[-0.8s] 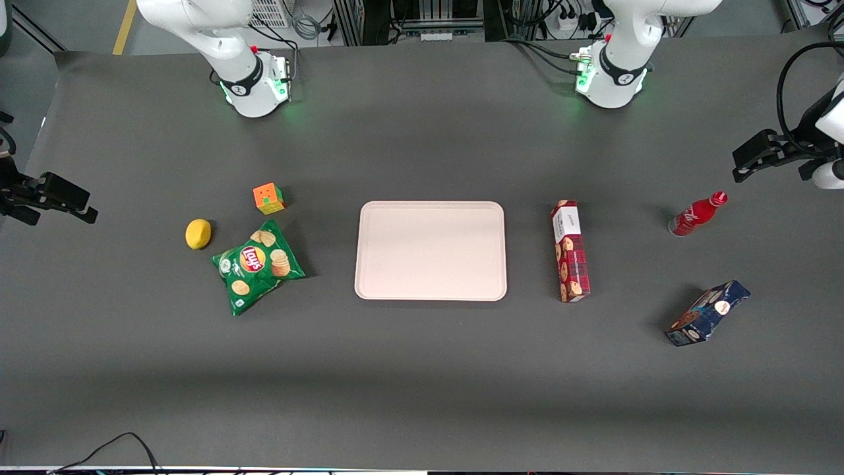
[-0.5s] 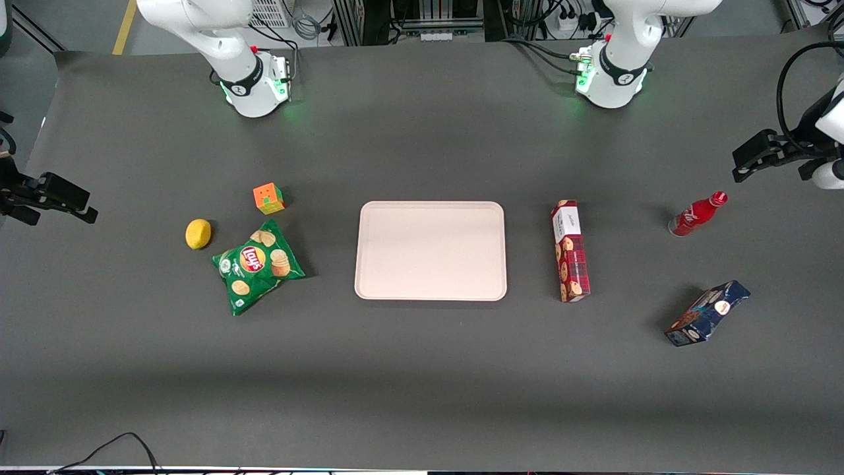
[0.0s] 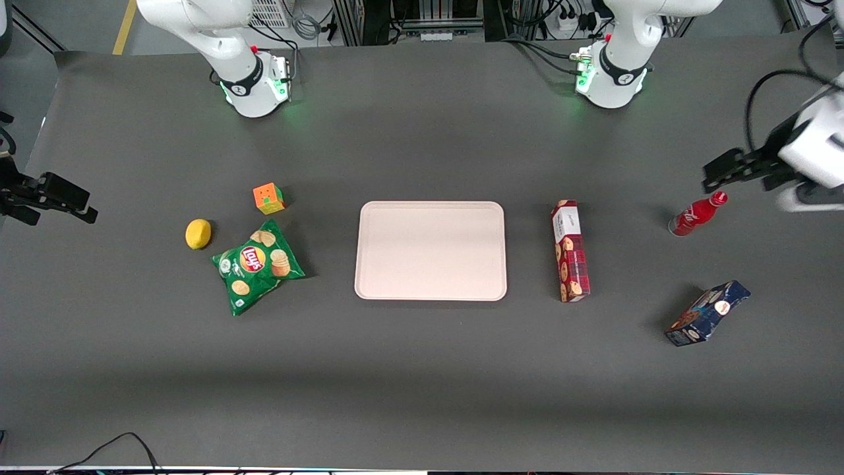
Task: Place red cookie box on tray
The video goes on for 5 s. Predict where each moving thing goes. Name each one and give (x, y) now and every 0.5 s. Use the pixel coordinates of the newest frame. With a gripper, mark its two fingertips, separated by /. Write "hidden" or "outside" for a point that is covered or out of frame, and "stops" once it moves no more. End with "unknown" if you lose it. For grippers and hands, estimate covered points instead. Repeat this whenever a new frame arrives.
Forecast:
red cookie box: (570, 251) (570, 251) (570, 251) (570, 251) (570, 251) (571, 251) (579, 245) (579, 238) (544, 235) (490, 246) (488, 246)
gripper: (709, 187)/(765, 185) (639, 231)/(686, 228) (576, 252)/(615, 247) (562, 253)/(597, 248) (553, 252)/(587, 248) (562, 253)/(574, 251) (568, 252)/(581, 251) (573, 238)/(589, 237) (529, 231)/(546, 230) (480, 241)/(494, 241) (473, 249)/(486, 248)

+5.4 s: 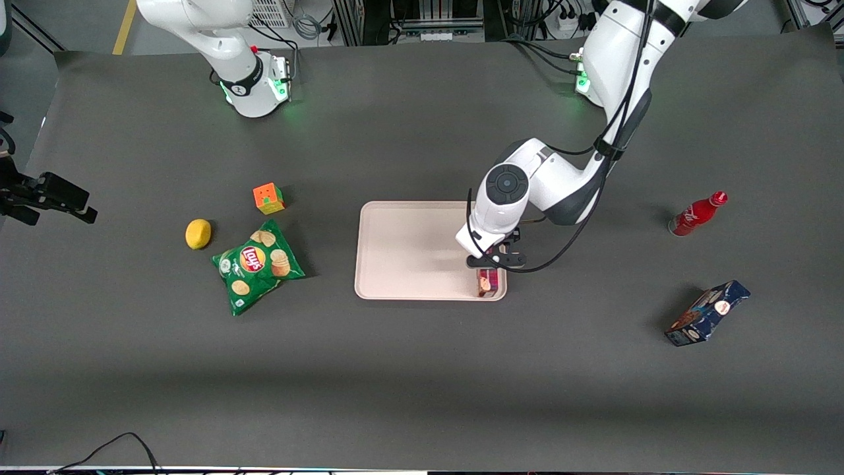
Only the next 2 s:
gripper: (479, 247)/(491, 246) (480, 247)/(492, 246) (468, 250)/(498, 247) (476, 264)/(515, 260) (599, 249)/(648, 244)

